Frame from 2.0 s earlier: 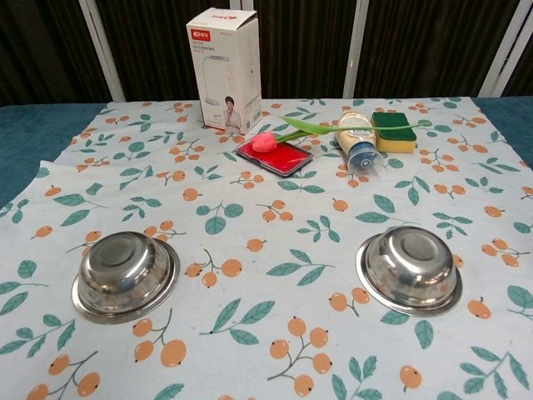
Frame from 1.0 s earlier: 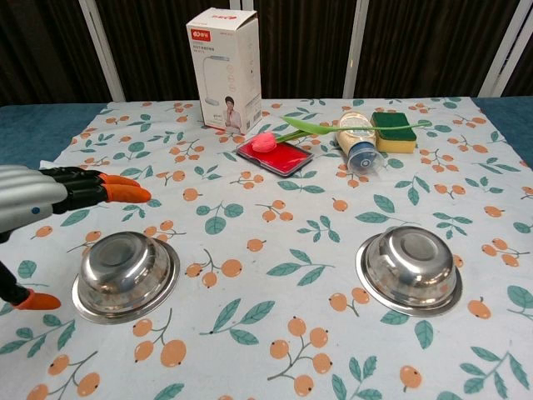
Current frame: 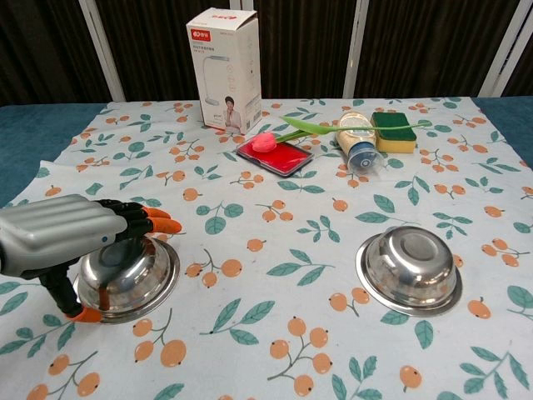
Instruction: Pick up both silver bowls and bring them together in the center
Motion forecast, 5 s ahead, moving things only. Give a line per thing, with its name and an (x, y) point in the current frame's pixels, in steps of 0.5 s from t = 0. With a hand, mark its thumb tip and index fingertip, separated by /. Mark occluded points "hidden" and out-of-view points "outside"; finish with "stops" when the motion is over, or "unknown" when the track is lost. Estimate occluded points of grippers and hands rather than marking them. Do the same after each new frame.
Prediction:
silver bowl: (126, 277) (127, 276) (130, 258) (114, 178) (73, 115) (69, 124) (74, 130) (84, 141) (97, 145) (111, 121) (134, 60)
silver bowl: (409, 270) (409, 270) (409, 270) (409, 270) (409, 270) (409, 270) (409, 270) (411, 273) (413, 267) (419, 225) (424, 145)
left robot hand: (102, 317)/(181, 227) (104, 317)/(176, 232) (108, 299)/(173, 222) (93, 226)/(157, 135) (60, 165)/(115, 65) (56, 173)/(110, 77) (62, 178)/(114, 86) (71, 185)/(122, 97) (84, 189)/(134, 103) (101, 173)/(149, 72) (137, 132)/(172, 0)
right robot hand: outside outside outside outside (482, 301)/(402, 207) (434, 304)/(361, 223) (433, 313)/(360, 238) (431, 311)/(363, 242) (432, 305)/(365, 234) (435, 262)/(376, 184) (428, 157)/(396, 109)

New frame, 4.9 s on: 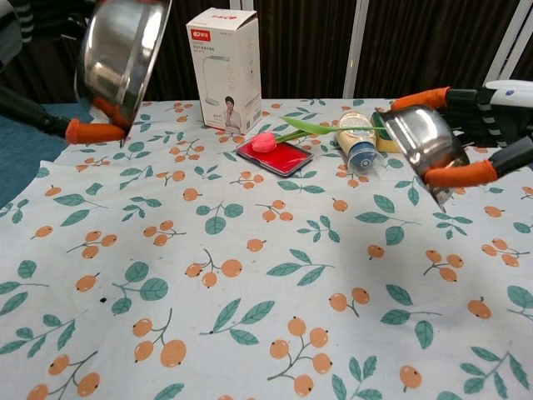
silver bowl: (124, 62) (181, 59) (257, 78) (307, 93) (317, 97) (290, 82) (311, 104) (324, 101) (278, 102) (214, 183) (165, 243)
silver bowl: (423, 153) (418, 117) (380, 106) (353, 126) (356, 118) (373, 108) (363, 98) (367, 104) (388, 119) (402, 165) (395, 248)
left robot hand: (126, 133)/(163, 0) (186, 133)/(214, 0) (249, 156)/(287, 2) (296, 167)/(339, 10) (302, 171)/(352, 11) (274, 160)/(328, 2) (294, 178)/(348, 32) (310, 176)/(367, 17) (264, 172)/(323, 26) (191, 232)/(256, 140) (136, 279)/(205, 213)
right robot hand: (425, 177)/(391, 107) (433, 87)/(403, 109) (404, 57)/(376, 96) (371, 70)/(351, 112) (369, 64)/(352, 106) (386, 61)/(367, 102) (375, 44)/(360, 93) (382, 50)/(365, 99) (398, 92)/(381, 97) (411, 197)/(366, 123) (421, 285)/(352, 210)

